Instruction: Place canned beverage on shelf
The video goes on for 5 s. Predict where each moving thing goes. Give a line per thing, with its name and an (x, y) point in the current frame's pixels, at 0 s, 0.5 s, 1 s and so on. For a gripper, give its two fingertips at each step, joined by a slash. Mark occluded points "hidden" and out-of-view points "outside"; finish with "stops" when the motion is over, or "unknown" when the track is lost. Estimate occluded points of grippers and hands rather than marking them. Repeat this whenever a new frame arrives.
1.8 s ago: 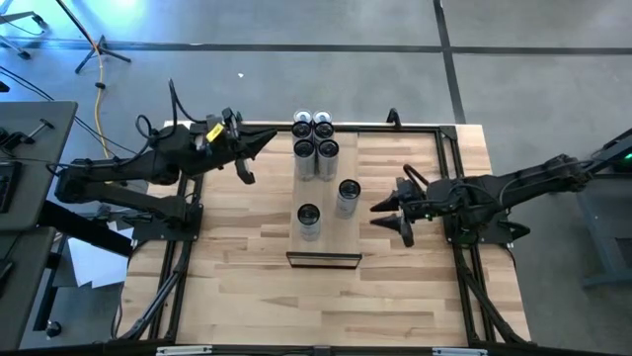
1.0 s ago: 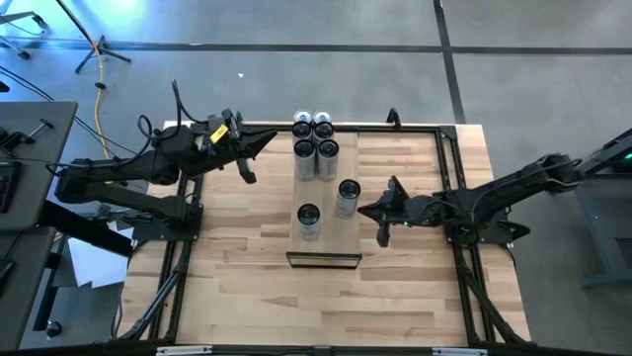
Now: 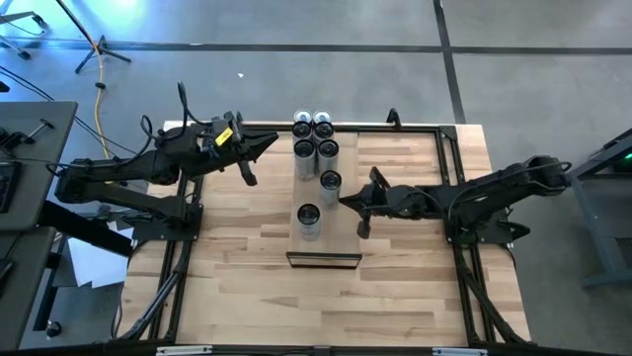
silver can with black lid: (330, 190) (325, 186) (320, 183) (313, 180) (308, 178) stops
robot's left gripper: (278, 133)/(278, 133) (278, 133)/(278, 133) (278, 134)/(278, 134) (278, 134)/(278, 134) (266, 133)/(266, 133) (274, 155)/(274, 155) (286, 155)/(286, 155) (290, 156)/(290, 156) (296, 159)/(296, 159) (283, 137)/(283, 137) (290, 135)/(290, 135)
robot's right gripper: (339, 200)/(339, 200) (335, 193)/(335, 193) (332, 186)/(332, 186) (322, 188)/(322, 188) (319, 184)/(319, 184) (320, 185)/(320, 185) (327, 184)/(327, 184) (334, 177)/(334, 177) (335, 173)/(335, 173) stops

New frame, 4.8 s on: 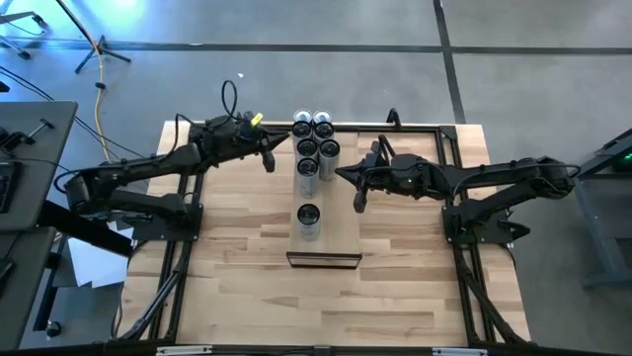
robot's left gripper: (288, 134)/(288, 134) (294, 134)/(294, 134) (286, 134)/(286, 134) (291, 135)/(291, 135) (293, 136)/(293, 136) (279, 138)/(279, 138) (273, 188)/(273, 188) (284, 233)/(284, 233) (280, 269)/(280, 269) (266, 276)/(266, 276) (285, 254)/(285, 254)
robot's right gripper: (336, 170)/(336, 170) (336, 170)/(336, 170) (336, 169)/(336, 169) (336, 169)/(336, 169) (336, 169)/(336, 169) (341, 164)/(341, 164) (368, 172)/(368, 172) (372, 196)/(372, 196) (370, 223)/(370, 223) (337, 254)/(337, 254) (335, 236)/(335, 236)

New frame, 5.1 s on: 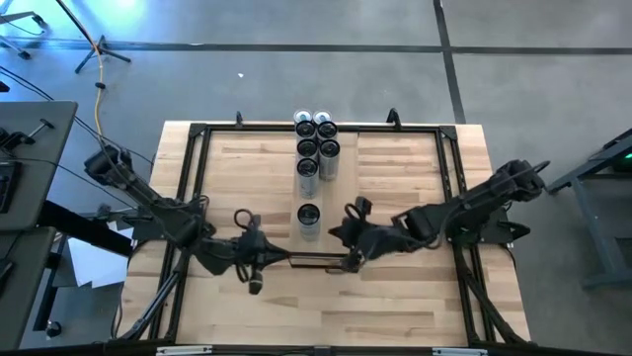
silver can with black lid: (309, 222) (308, 221) (307, 220) (310, 215) (313, 210) (321, 205) (331, 200) (332, 198) (330, 193) (327, 182) (327, 179)
robot's left gripper: (290, 255)/(290, 255) (304, 237)/(304, 237) (308, 233)/(308, 233) (302, 229)/(302, 229) (304, 218)/(304, 218) (311, 210)/(311, 210) (319, 203)/(319, 203) (315, 206)/(315, 206) (292, 198)/(292, 198) (287, 203)/(287, 203) (287, 203)/(287, 203)
robot's right gripper: (330, 231)/(330, 231) (320, 218)/(320, 218) (318, 214)/(318, 214) (320, 223)/(320, 223) (328, 217)/(328, 217) (342, 210)/(342, 210) (345, 220)/(345, 220) (338, 219)/(338, 219) (332, 202)/(332, 202) (332, 190)/(332, 190) (332, 186)/(332, 186)

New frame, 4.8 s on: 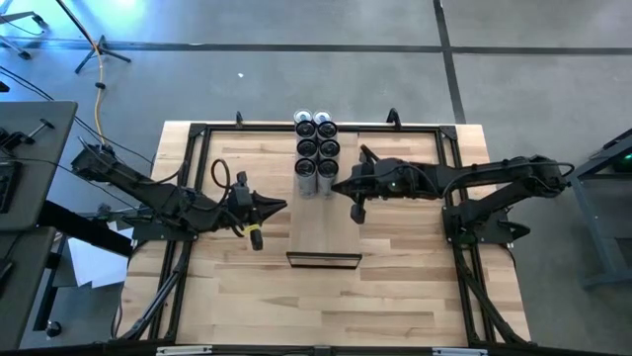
robot's left gripper: (287, 203)/(287, 203) (286, 204)/(286, 204) (264, 176)/(264, 176) (250, 166)/(250, 166) (251, 175)/(251, 175) (245, 172)/(245, 172) (251, 179)/(251, 179) (253, 183)/(253, 183) (251, 187)/(251, 187) stops
robot's right gripper: (332, 187)/(332, 187) (331, 190)/(331, 190) (338, 194)/(338, 194) (366, 181)/(366, 181) (390, 189)/(390, 189) (410, 198)/(410, 198) (404, 201)/(404, 201) (395, 198)/(395, 198) (392, 205)/(392, 205) (397, 200)/(397, 200) (396, 202)/(396, 202)

